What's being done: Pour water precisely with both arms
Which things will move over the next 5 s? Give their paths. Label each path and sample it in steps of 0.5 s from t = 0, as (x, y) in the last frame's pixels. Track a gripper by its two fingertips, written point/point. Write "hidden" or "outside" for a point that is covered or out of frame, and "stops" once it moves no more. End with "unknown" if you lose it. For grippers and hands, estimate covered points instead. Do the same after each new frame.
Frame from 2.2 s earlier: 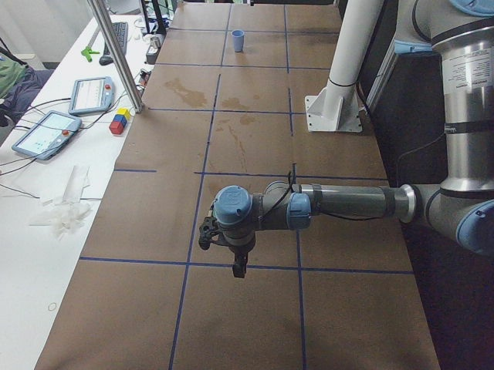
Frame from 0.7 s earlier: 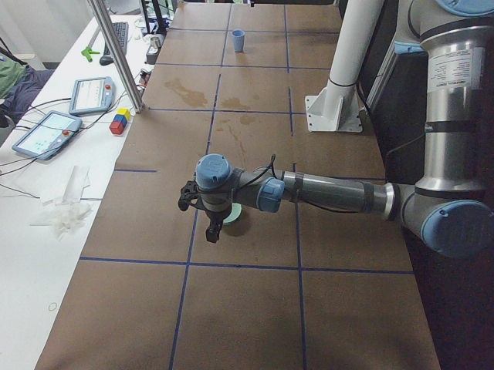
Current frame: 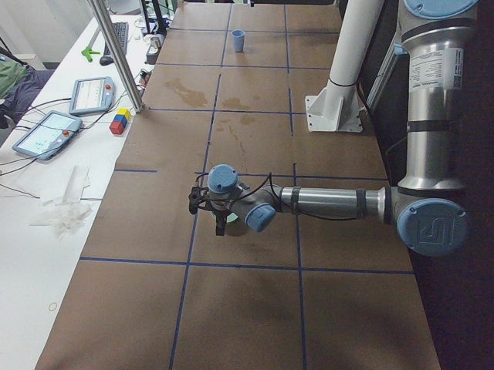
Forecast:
pale green bowl: (228, 213) (228, 212) (228, 212) (228, 211) (224, 180) (220, 148) (219, 122) (228, 112) (231, 108) stops
robot's left gripper: (221, 231)/(224, 209) (224, 233)/(226, 212) (228, 231)/(230, 216) (229, 220)/(229, 219) (225, 196)/(225, 195) (215, 152)/(215, 152) (224, 127)/(224, 126) (232, 117)/(232, 116) (235, 119)/(235, 118) (234, 121)/(234, 112) (227, 125)/(227, 110)

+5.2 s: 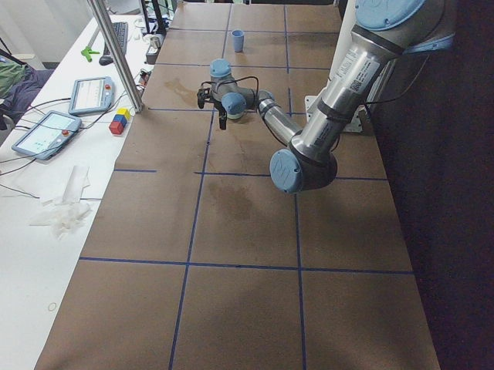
robot's right gripper: (246, 5)/outside (242, 9)/(241, 3) (245, 17)/(243, 11) (247, 27)/(245, 20) (248, 35)/(246, 28) (248, 41)/(246, 34) (244, 47)/(242, 40) (242, 48)/(241, 40) (240, 47)/(239, 39) (238, 46)/(237, 37) (234, 49)/(234, 40)

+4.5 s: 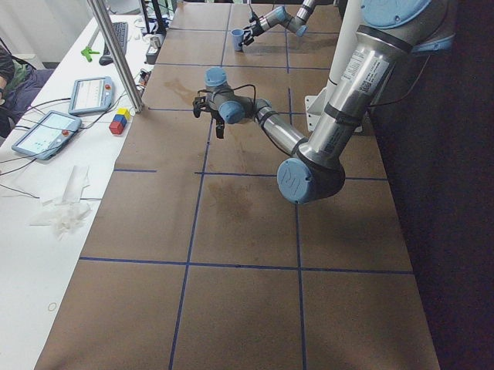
blue cup: (238, 40) (236, 39) (234, 38) (233, 35) (230, 32) (225, 32) (221, 44) (226, 63) (229, 72) (232, 75) (233, 75)
robot's right gripper: (238, 46)/(237, 37) (234, 49)/(234, 40) (233, 47)/(232, 39) (231, 44)/(230, 37) (227, 38)/(226, 30) (222, 40)/(219, 31) (218, 56)/(215, 46) (223, 77)/(220, 64) (228, 85)/(224, 72) stops

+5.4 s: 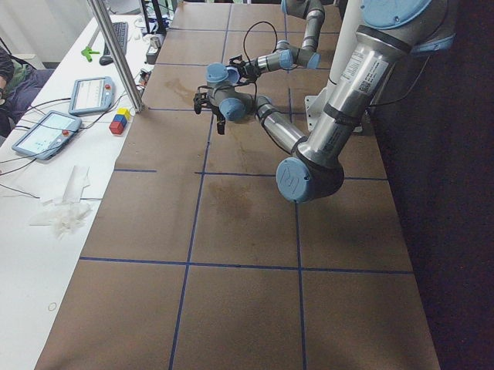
blue cup: (233, 76) (233, 76) (233, 76) (233, 76) (233, 76) (233, 75) (232, 74) (232, 72) (231, 69) (229, 64) (230, 54)
robot's right gripper: (228, 82)/(223, 68) (228, 82)/(223, 68) (228, 81)/(223, 68) (229, 81)/(223, 68) (229, 81)/(223, 68) (229, 81)/(223, 68) (228, 81)/(223, 67) (228, 82)/(223, 67) (229, 81)/(225, 67) (227, 76)/(226, 67) (224, 61)/(224, 53)

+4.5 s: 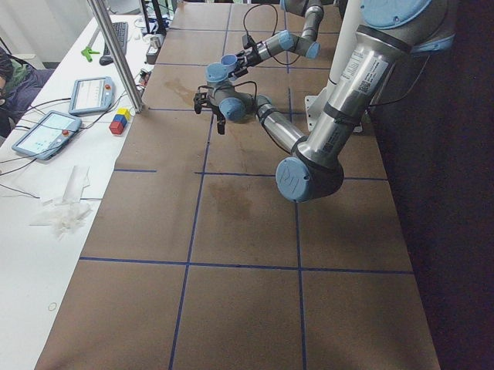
blue cup: (229, 64) (230, 54) (232, 44) (233, 37) (233, 39) (234, 39) stops
robot's right gripper: (227, 76)/(226, 66) (224, 61)/(224, 53) (228, 46)/(227, 39) (230, 45)/(230, 38) (231, 47)/(231, 39) (231, 46)/(231, 39) (231, 46)/(231, 39) (232, 46)/(231, 39) (233, 47)/(232, 39) (233, 45)/(232, 37) (235, 43)/(234, 35)

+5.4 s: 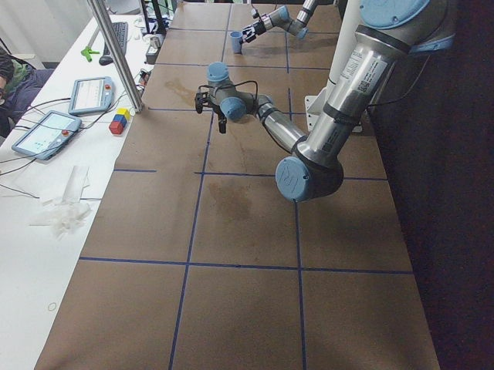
robot's left gripper: (224, 134)/(224, 117) (224, 132)/(225, 116) (225, 132)/(225, 116) (228, 127)/(227, 111) (231, 121)/(229, 106) (233, 120)/(231, 105) (235, 121)/(232, 107) (239, 122)/(236, 108) (239, 123)/(236, 112) (238, 119)/(238, 117) (236, 116)/(236, 116)
robot's right gripper: (239, 43)/(238, 36) (249, 36)/(246, 32) (250, 29)/(247, 25) (238, 15)/(236, 11) (232, 2)/outside outside outside stops

